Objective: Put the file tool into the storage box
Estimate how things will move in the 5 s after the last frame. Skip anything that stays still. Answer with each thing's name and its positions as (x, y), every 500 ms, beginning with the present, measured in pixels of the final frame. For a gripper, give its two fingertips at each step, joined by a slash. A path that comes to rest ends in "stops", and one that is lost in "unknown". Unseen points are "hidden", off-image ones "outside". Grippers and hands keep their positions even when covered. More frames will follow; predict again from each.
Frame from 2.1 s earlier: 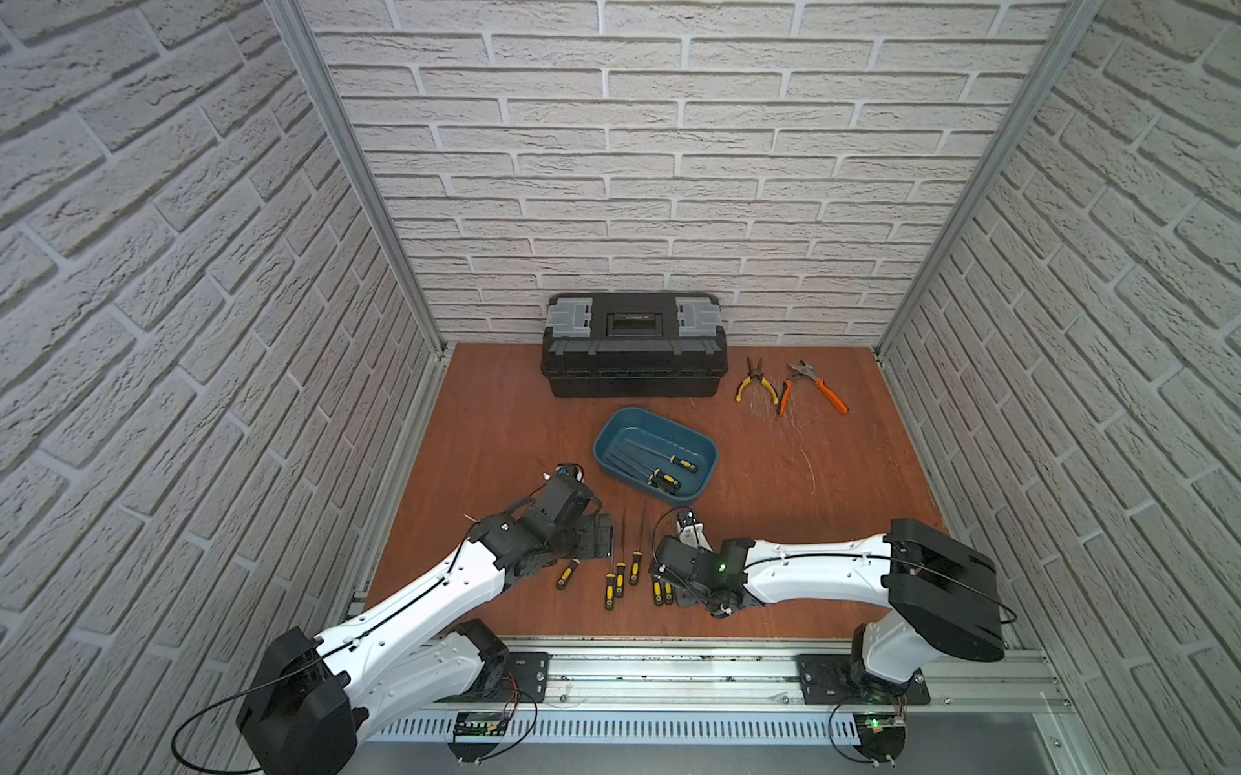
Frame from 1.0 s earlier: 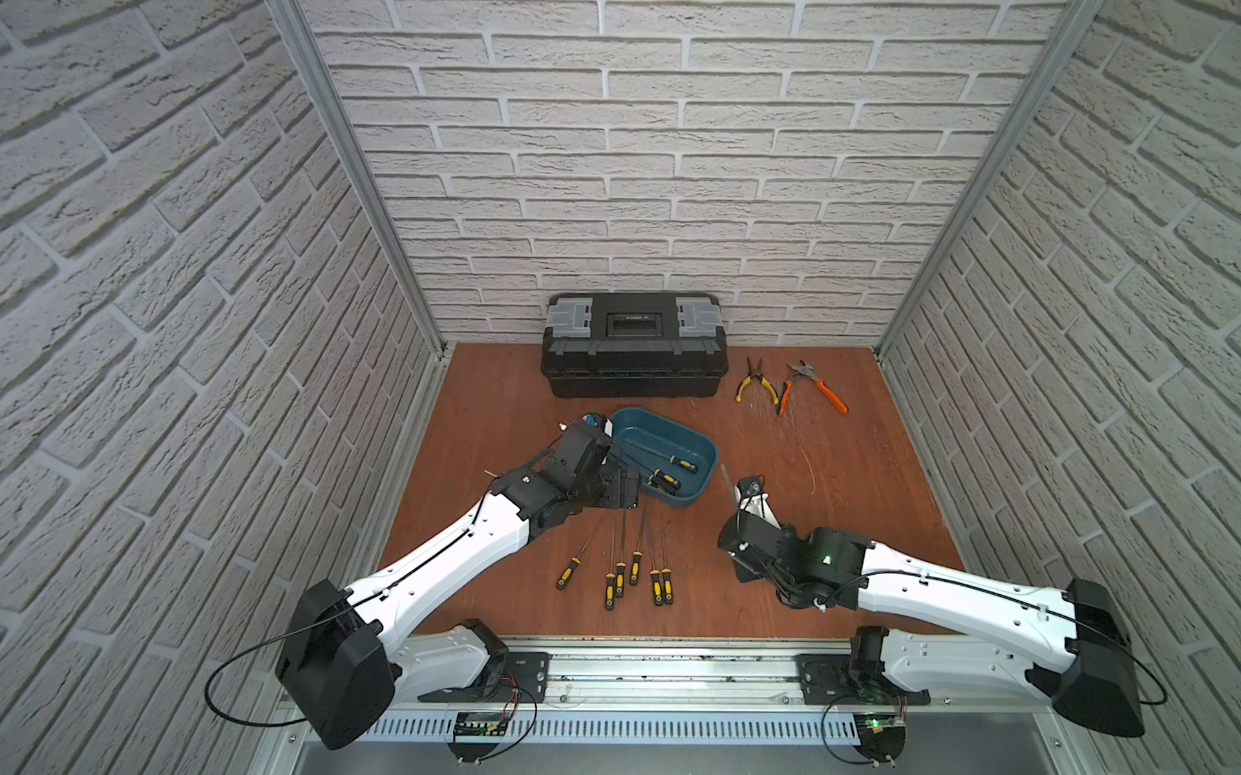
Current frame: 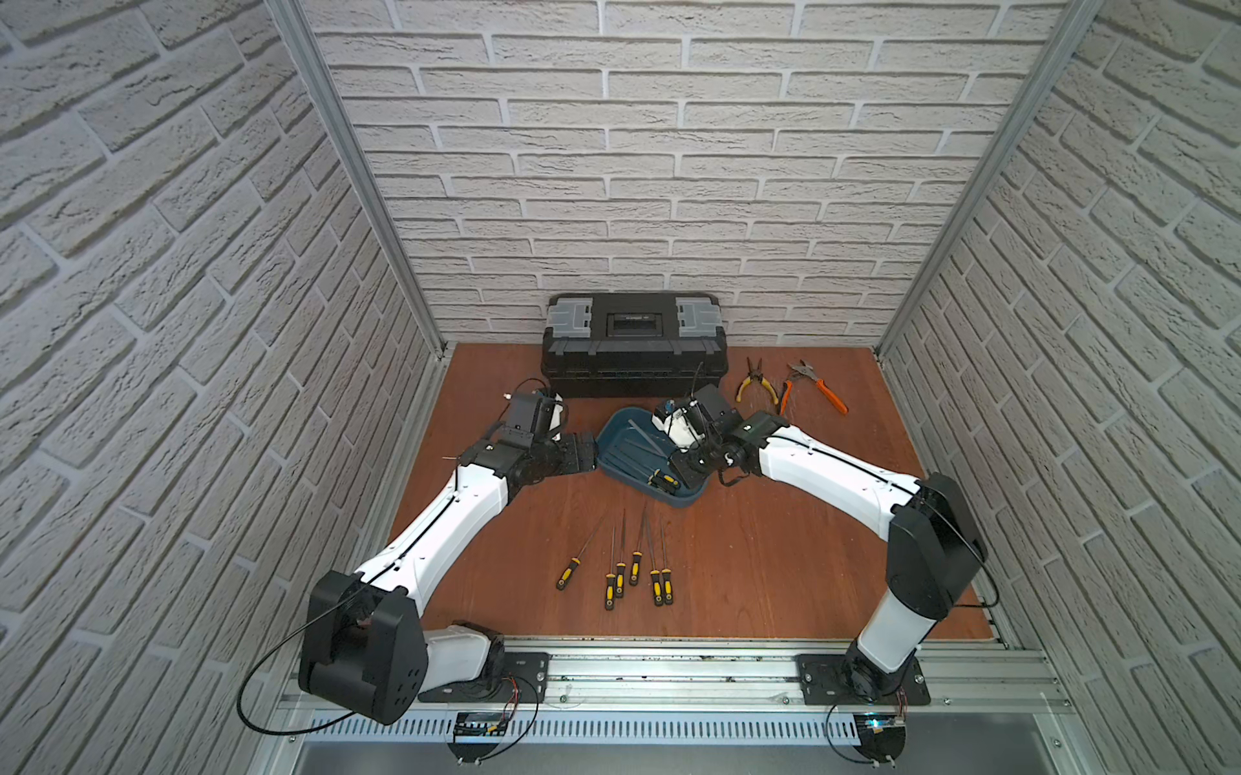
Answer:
left gripper: (593, 440)/(593, 467) (597, 443)/(597, 472) (626, 459)/(625, 488) (615, 495)/(612, 529) (602, 517)/(598, 551) (597, 524)/(594, 558) (604, 515)/(600, 550) (609, 505)/(606, 539) (604, 509)/(601, 542) (603, 507)/(601, 540) (615, 486)/(613, 517)
right gripper: (677, 463)/(685, 455) (668, 477)/(680, 466) (686, 489)/(701, 479) (708, 552)/(725, 544) (689, 581)/(706, 576) (665, 589)/(682, 585) (660, 589)/(676, 585) (668, 589)/(678, 585) (665, 589)/(675, 585) (663, 589)/(673, 585) (672, 582)/(682, 578)

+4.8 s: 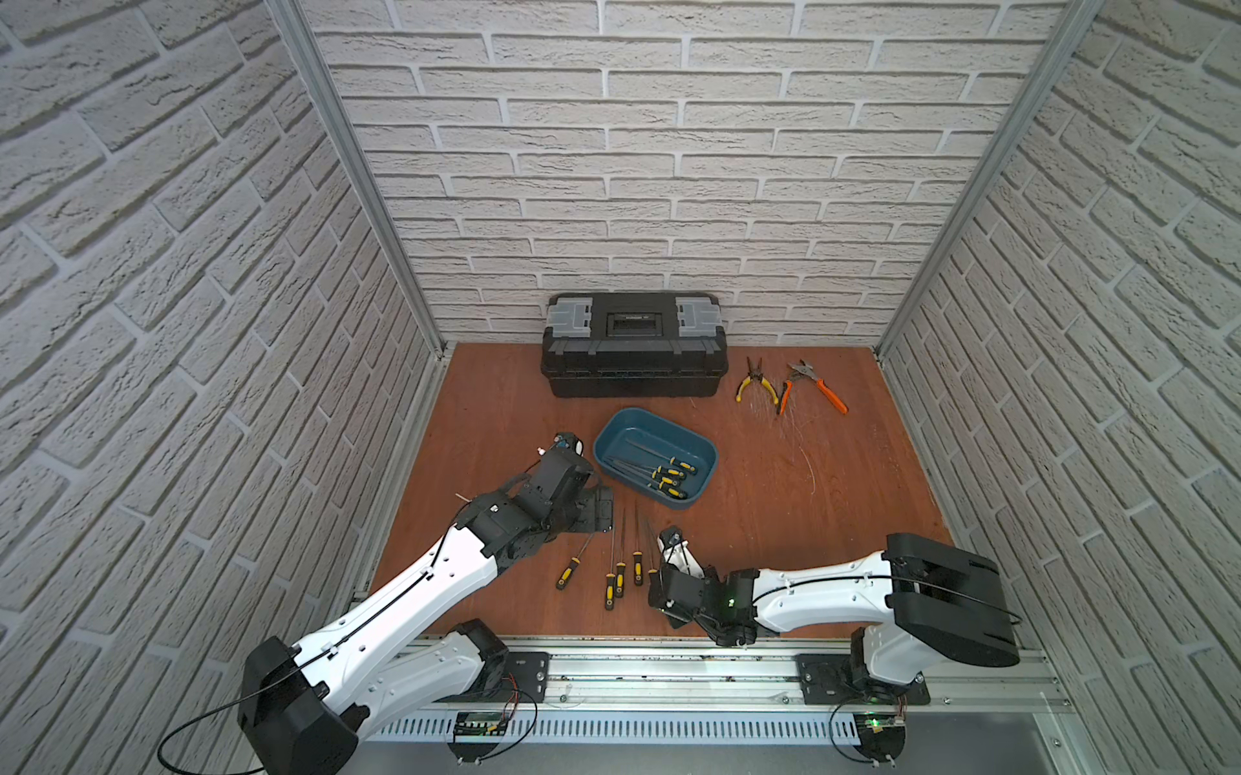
file with yellow-black handle: (665, 564) (681, 552) (697, 539) (682, 475) (660, 460) stops
left gripper: (613, 496)/(611, 527) (617, 475)/(615, 506) (622, 455)/(618, 486) (593, 424)/(594, 456) (584, 439)/(586, 472) (587, 447)/(588, 479) (593, 451)/(593, 482) (600, 456)/(600, 487) (602, 487)/(600, 519) (599, 508)/(598, 542) (596, 521)/(598, 556)
right gripper: (663, 589)/(673, 585) (683, 575)/(693, 570) (703, 561)/(712, 555) (695, 500)/(705, 493) (678, 480)/(686, 472) (675, 474)/(683, 466) (676, 473)/(684, 464) (682, 474)/(691, 463) (669, 496)/(683, 486) (665, 534)/(680, 525) (667, 574)/(682, 568)

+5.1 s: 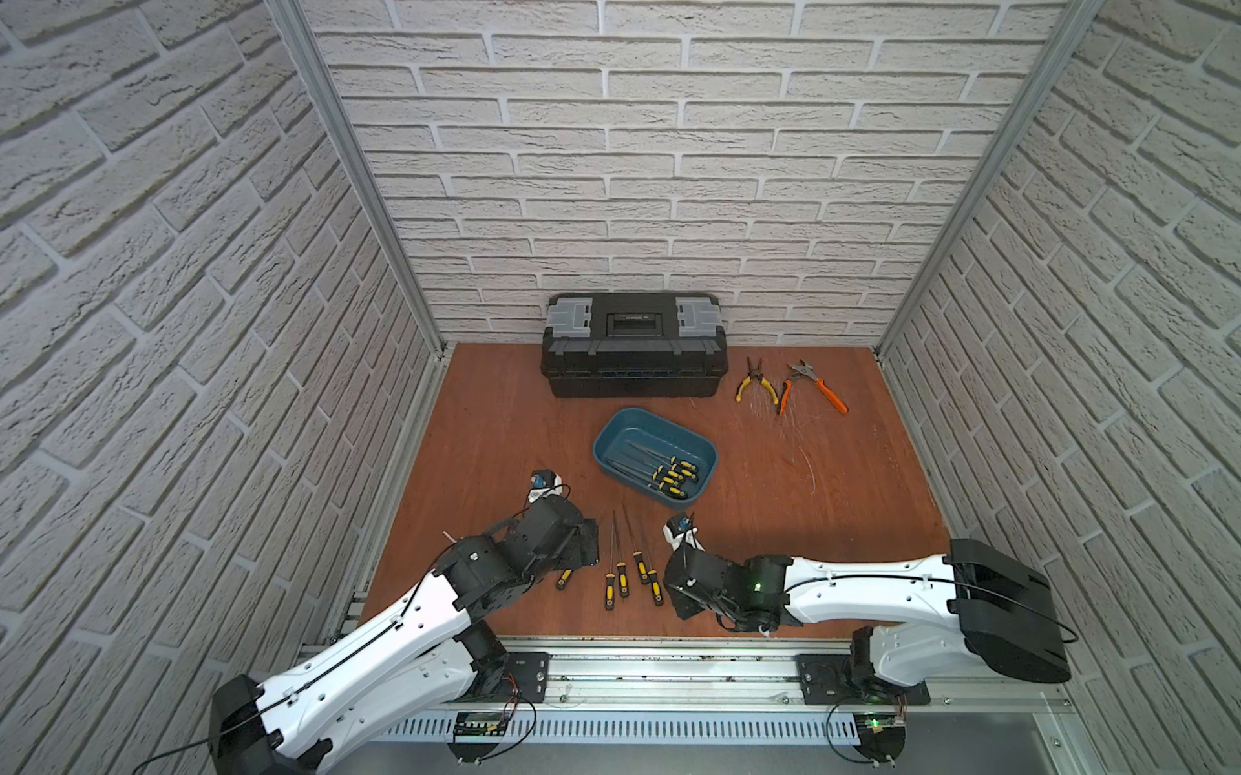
file with yellow-black handle: (650, 564) (650, 564) (650, 564) (651, 563) (657, 558) (662, 534) (646, 484) (645, 465) stops
left gripper: (595, 525)/(597, 560) (573, 524)/(578, 561) (577, 525)/(581, 562) (585, 520)/(588, 557) (593, 511)/(594, 550) (592, 493)/(590, 532) (578, 459)/(578, 495) (580, 445)/(581, 479) (582, 443)/(584, 475) (582, 456)/(584, 487) (605, 479)/(604, 508)
right gripper: (667, 585)/(683, 579) (648, 591)/(663, 585) (644, 590)/(657, 585) (650, 589)/(661, 585) (662, 584)/(672, 580) (672, 559)/(681, 553) (662, 511)/(671, 504) (662, 485)/(671, 477) (665, 482)/(673, 474) (671, 478)/(682, 467) (682, 515)/(696, 506)

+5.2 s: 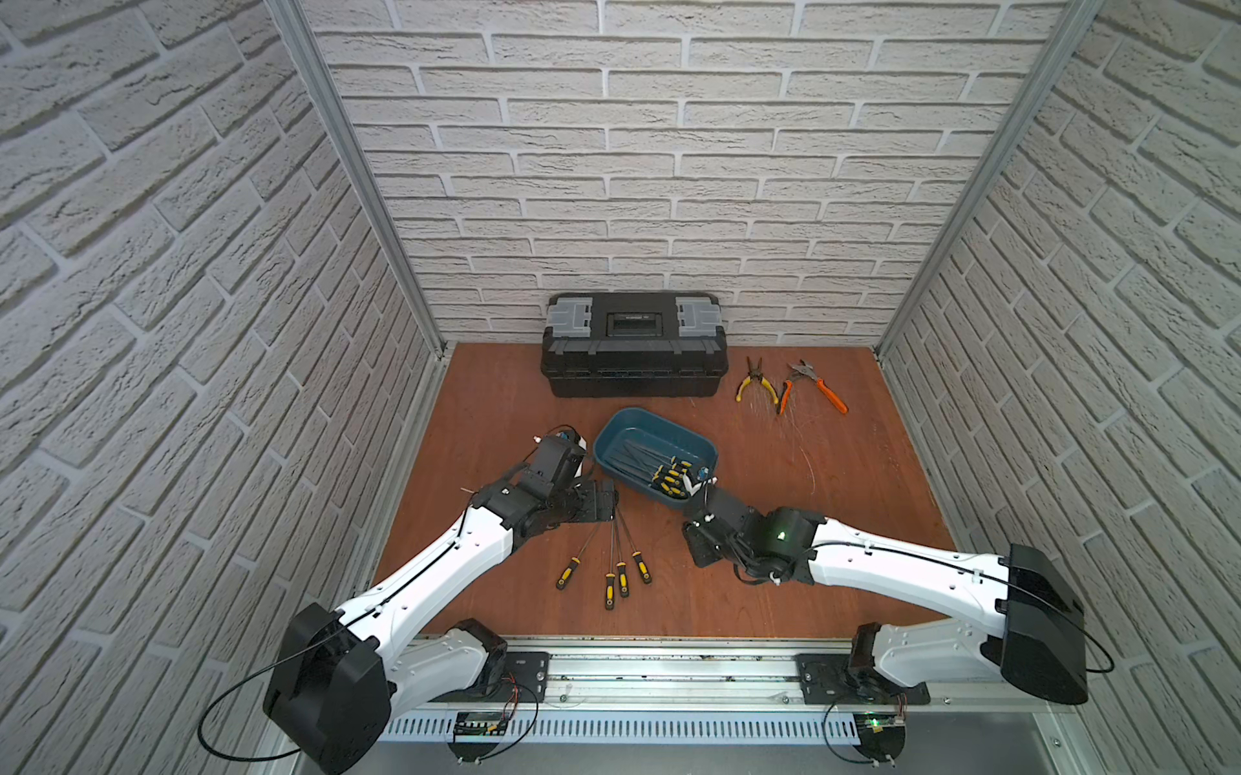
file with yellow-black handle: (634, 544) (634, 544) (632, 544) (630, 544) (626, 544) (624, 543) (621, 545) (628, 540) (642, 517) (654, 477) (655, 457)
left gripper: (617, 488)/(615, 517) (607, 490)/(607, 521) (580, 508)/(584, 542) (568, 514)/(573, 548) (572, 511)/(579, 544) (575, 506)/(582, 539) (582, 497)/(587, 532) (595, 485)/(597, 520) (594, 471)/(595, 507) (610, 457)/(612, 492) (608, 447)/(610, 478)
right gripper: (686, 535)/(702, 527) (654, 577)/(669, 572) (638, 583)/(654, 577) (624, 583)/(640, 577) (621, 578)/(636, 572) (624, 572)/(635, 568) (624, 572)/(633, 568) (633, 569)/(643, 563) (653, 544)/(662, 538) (672, 500)/(680, 493) (676, 472)/(684, 465)

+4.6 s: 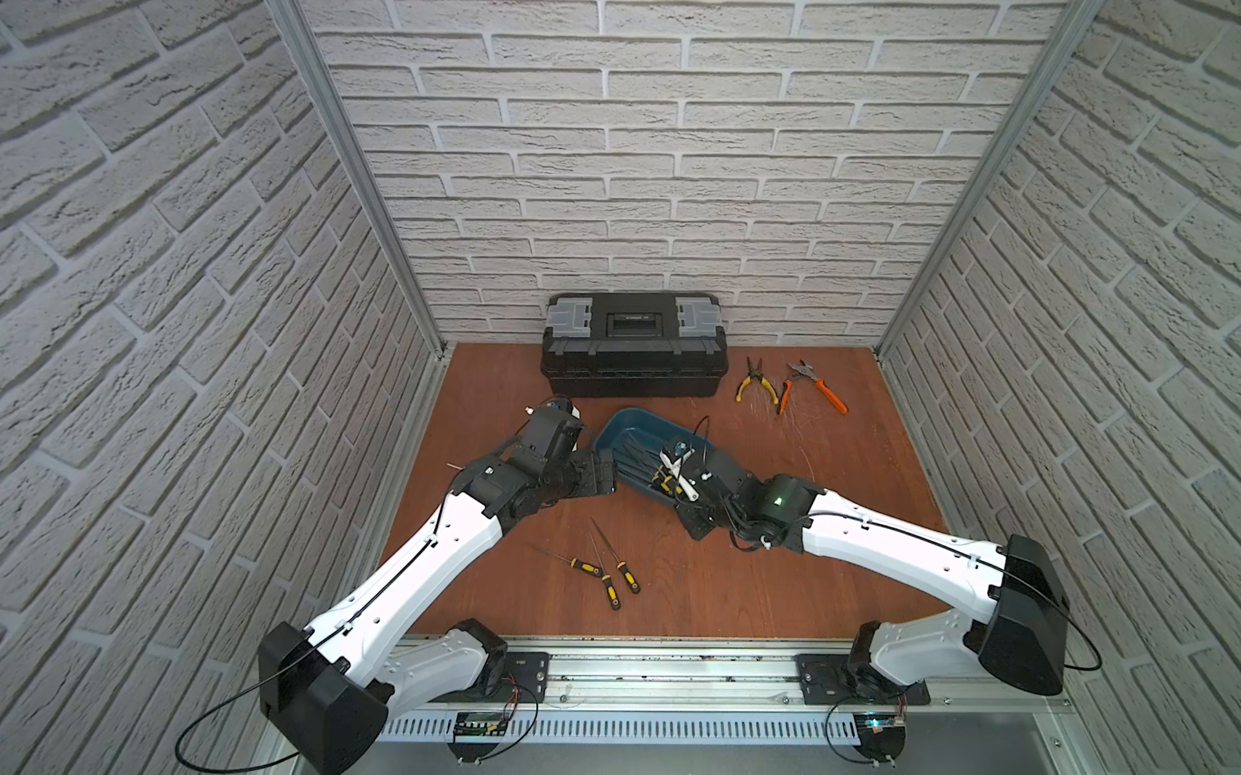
file with yellow-black handle: (615, 556) (615, 556) (615, 556) (615, 556) (615, 556) (615, 556) (614, 556) (615, 546) (637, 492) (648, 471) (648, 475)
left gripper: (613, 455)/(615, 490) (607, 446)/(609, 477) (600, 458)/(603, 489) (594, 480)/(598, 512) (579, 497)/(586, 529) (562, 504)/(571, 537) (559, 507)/(569, 540) (567, 495)/(574, 531) (587, 464)/(591, 499) (597, 460)/(601, 493) (591, 480)/(595, 513)
right gripper: (675, 494)/(683, 486) (677, 469)/(685, 461) (680, 463)/(689, 454) (687, 465)/(698, 454) (666, 510)/(679, 500) (621, 580)/(637, 572) (615, 581)/(630, 573) (622, 572)/(632, 566) (653, 512)/(662, 505) (667, 488)/(676, 480) (671, 496)/(682, 486)

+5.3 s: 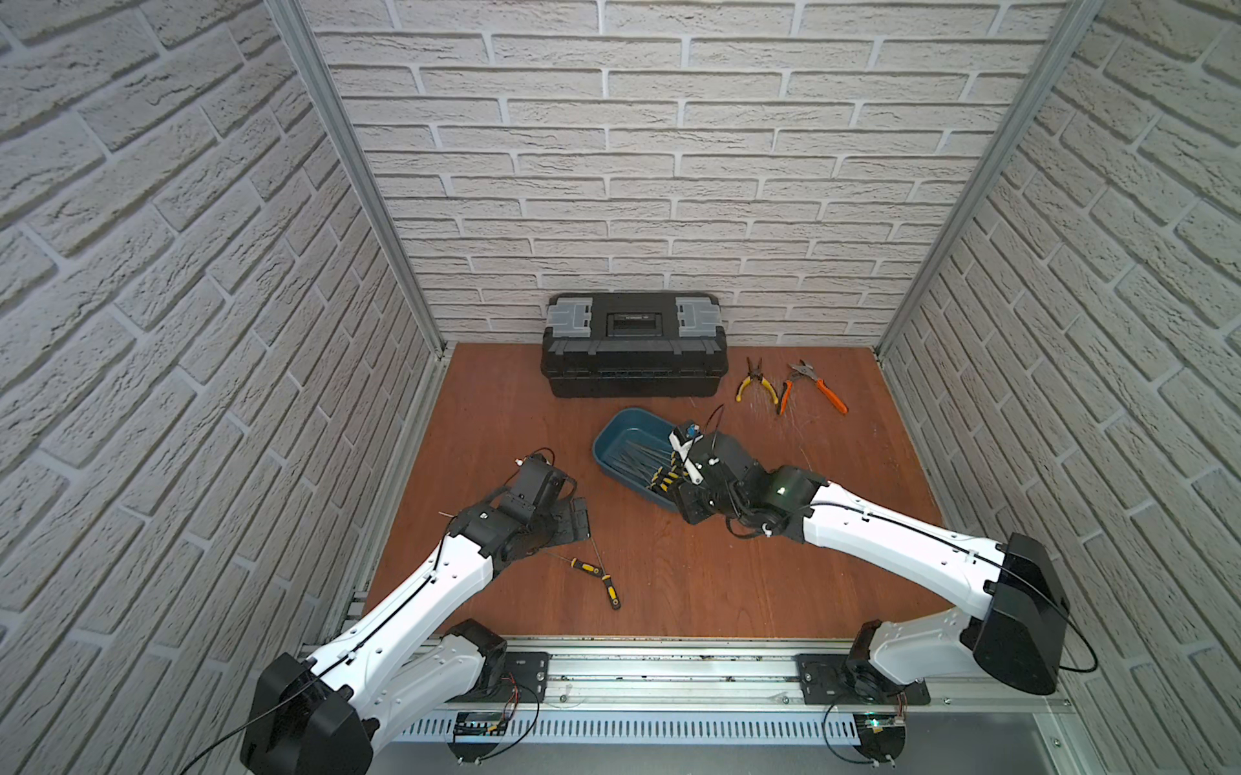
file with yellow-black handle: (603, 572) (603, 572) hidden hidden hidden hidden (634, 496) (645, 468) stops
left gripper: (586, 504)/(589, 537) (566, 523)/(574, 558) (555, 516)/(566, 550) (551, 514)/(562, 547) (554, 510)/(565, 544) (561, 498)/(571, 532) (569, 485)/(577, 520) (589, 464)/(595, 499) (601, 456)/(607, 489) (578, 472)/(587, 504) (556, 482)/(567, 512)
right gripper: (677, 502)/(690, 492) (648, 581)/(663, 573) (608, 591)/(623, 585) (591, 594)/(604, 588) (600, 582)/(610, 576) (622, 554)/(631, 548) (643, 527)/(653, 521) (665, 486)/(673, 478) (666, 481)/(674, 474) (670, 478)/(681, 467) (632, 521)/(645, 511)

